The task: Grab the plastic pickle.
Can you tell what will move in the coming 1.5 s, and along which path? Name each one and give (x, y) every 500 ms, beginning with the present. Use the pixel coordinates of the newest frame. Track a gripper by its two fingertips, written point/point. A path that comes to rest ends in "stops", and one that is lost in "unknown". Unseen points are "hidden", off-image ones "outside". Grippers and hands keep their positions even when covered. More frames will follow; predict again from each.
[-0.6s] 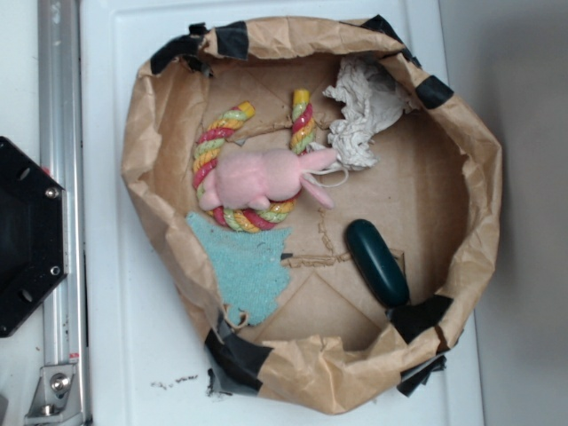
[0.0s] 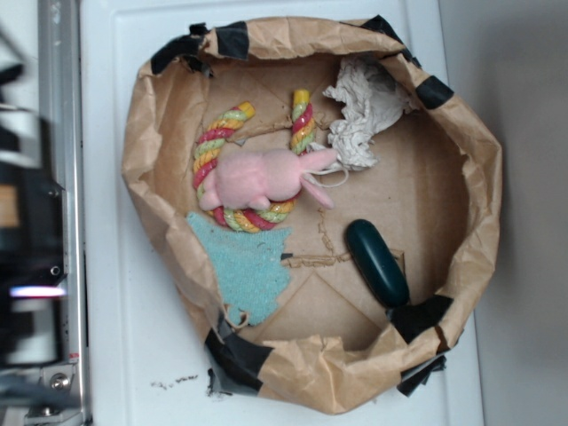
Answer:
dark green plastic pickle: (377, 264) (378, 263) (385, 262) (391, 260)
black robot gripper: (31, 173)/(55, 342) (271, 130)/(309, 271) (332, 180)/(336, 271) (393, 230)/(364, 271)

